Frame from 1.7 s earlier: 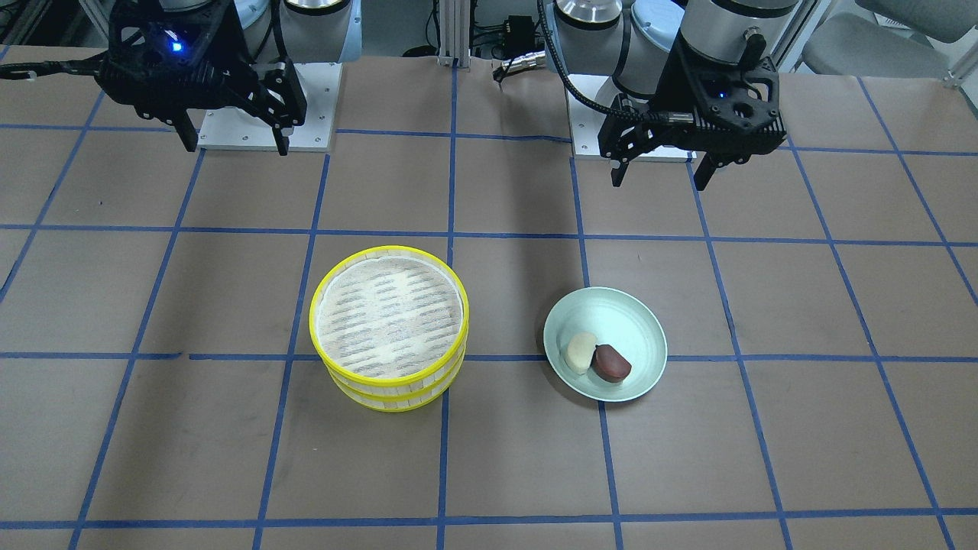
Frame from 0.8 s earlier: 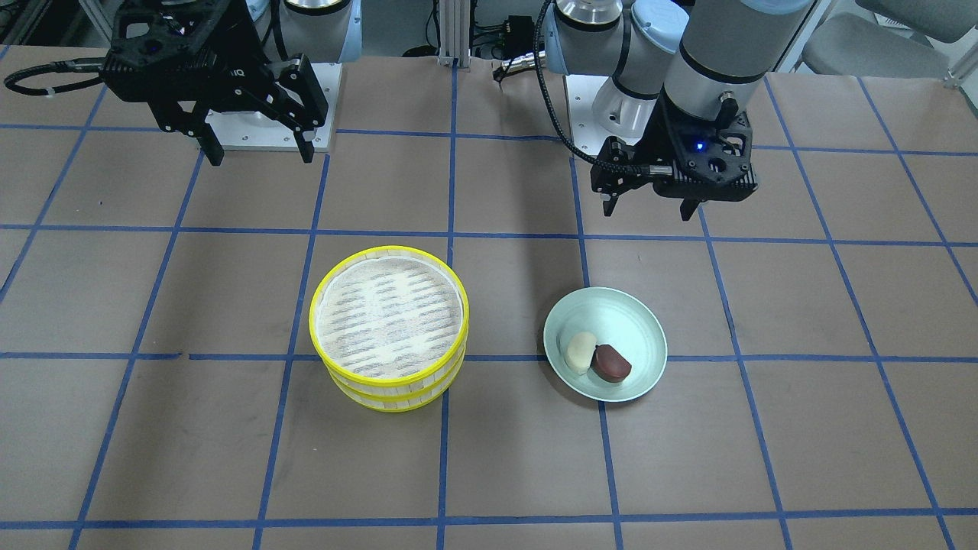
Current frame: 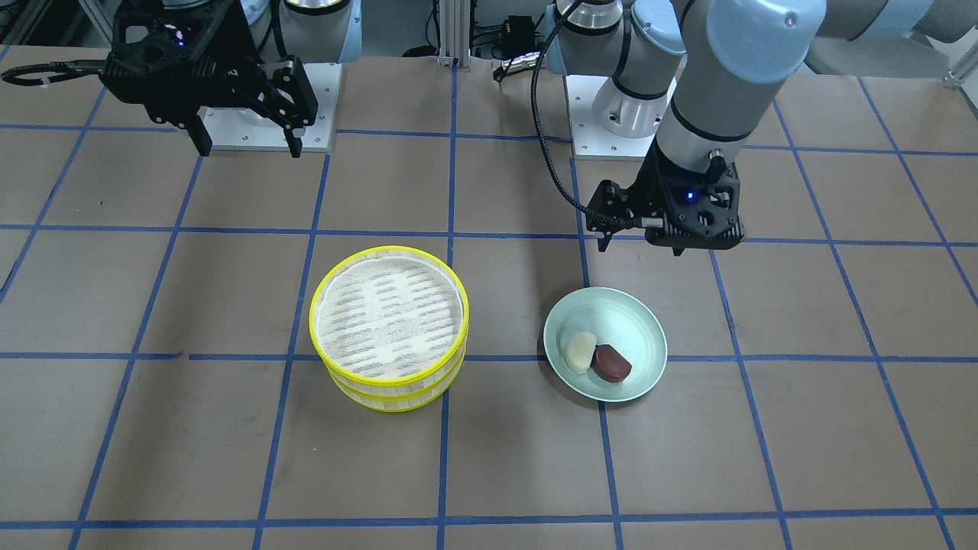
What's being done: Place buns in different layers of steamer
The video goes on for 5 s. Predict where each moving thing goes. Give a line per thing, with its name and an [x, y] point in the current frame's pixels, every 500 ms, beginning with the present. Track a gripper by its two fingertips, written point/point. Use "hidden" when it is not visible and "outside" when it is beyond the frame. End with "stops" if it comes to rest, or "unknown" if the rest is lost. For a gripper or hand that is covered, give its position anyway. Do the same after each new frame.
robot's left gripper: [671, 250]/[603, 247] [646, 320]/[586, 318] [628, 335]/[574, 334] [616, 341]/[566, 343] [612, 347]/[569, 349] [598, 350]/[584, 351] [597, 352]/[590, 352] [604, 348]/[582, 349] [616, 346]/[572, 347] [603, 347]/[582, 348] [591, 346]/[591, 346]
robot's right gripper: [295, 155]/[213, 153] [296, 155]/[213, 154] [296, 155]/[213, 154] [296, 155]/[213, 154] [296, 155]/[214, 154] [297, 155]/[214, 154] [300, 164]/[220, 162] [322, 261]/[252, 259] [340, 328]/[280, 326] [326, 330]/[304, 329] [316, 323]/[309, 323]

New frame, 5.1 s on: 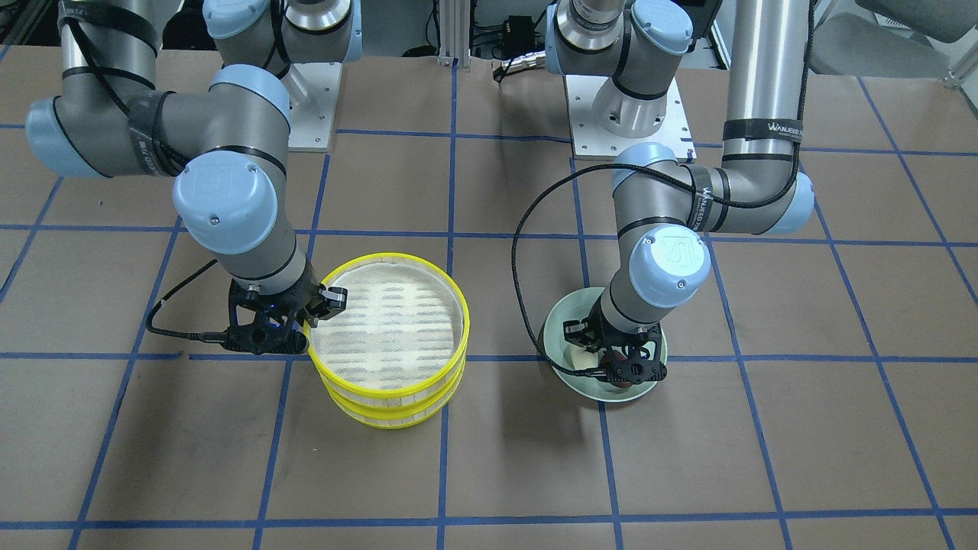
yellow-rimmed upper steamer layer: [388, 330] [343, 267] [283, 219] [209, 204] [204, 200] [200, 197] stops
white bun: [582, 356] [580, 356] [578, 356] [576, 356] [575, 357] [575, 357] [578, 367] [584, 382] [506, 373] hidden hidden
robot's left gripper: [591, 346]/[591, 346] [592, 347]/[592, 347] [601, 345]/[581, 346] [605, 342]/[571, 345] [596, 342]/[563, 346] [589, 343]/[567, 345] [580, 346]/[576, 346] [589, 363]/[585, 363] [514, 356]/[511, 356] [434, 348]/[431, 348] [423, 335]/[404, 336]
robot's right gripper: [315, 319]/[308, 319] [287, 247]/[280, 246] [190, 205]/[182, 204] [118, 193]/[110, 193] [111, 189]/[104, 189] stops

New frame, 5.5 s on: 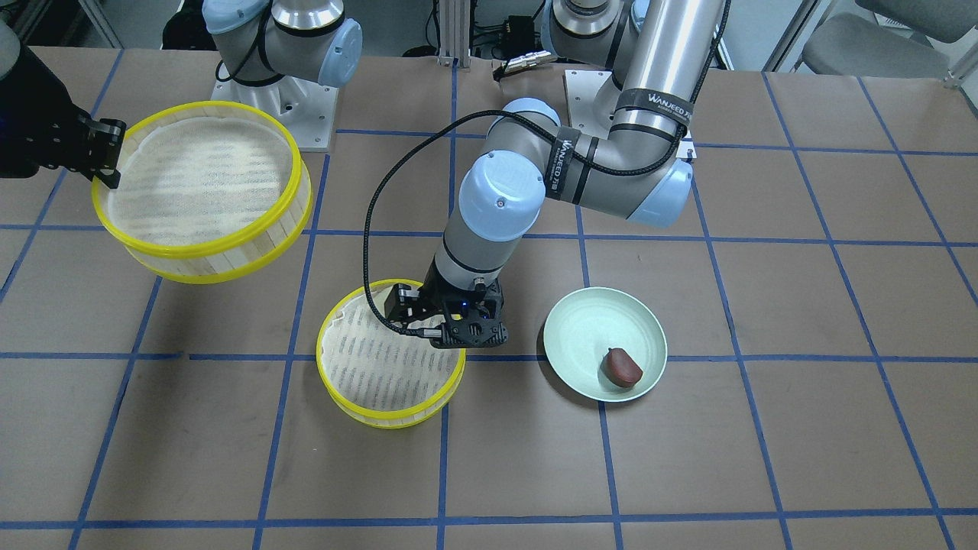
yellow-rimmed upper steamer layer: [202, 191] [263, 244] [324, 297] [375, 339] [386, 338] stops
brown bun: [622, 368] [622, 368] [622, 368] [622, 369] [624, 370] [625, 371] [604, 368] [581, 364] hidden hidden hidden
robot's left gripper: [460, 328]/[403, 330] [573, 346]/[513, 343] [682, 348]/[625, 346] [669, 354]/[615, 353] [656, 359]/[607, 361] [641, 364]/[607, 366] [606, 362]/[598, 363] [584, 357]/[575, 358] [526, 333]/[519, 334] [461, 316]/[454, 317] [434, 315]/[427, 316]
robot's right gripper: [116, 182]/[108, 182] [133, 204]/[126, 204] [255, 289]/[249, 288] [300, 324]/[294, 323] [317, 326]/[310, 326] [315, 324]/[309, 323] [316, 321]/[308, 320] [318, 310]/[283, 307] [295, 195]/[215, 189] [282, 124]/[196, 118] [284, 119]/[198, 114]

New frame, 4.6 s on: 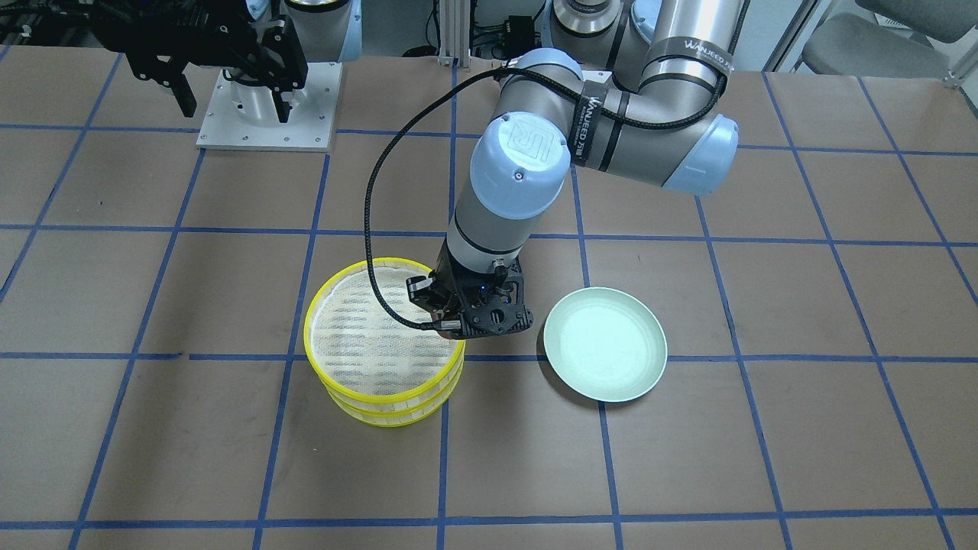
robot's left gripper: [451, 315]/[445, 316] [432, 315]/[425, 316] [454, 310]/[400, 317] [478, 307]/[416, 312] [628, 318]/[561, 314] [715, 278]/[644, 272] [719, 222]/[646, 216] [707, 199]/[635, 196] [707, 199]/[636, 198] [702, 197]/[632, 196] [699, 194]/[629, 193]

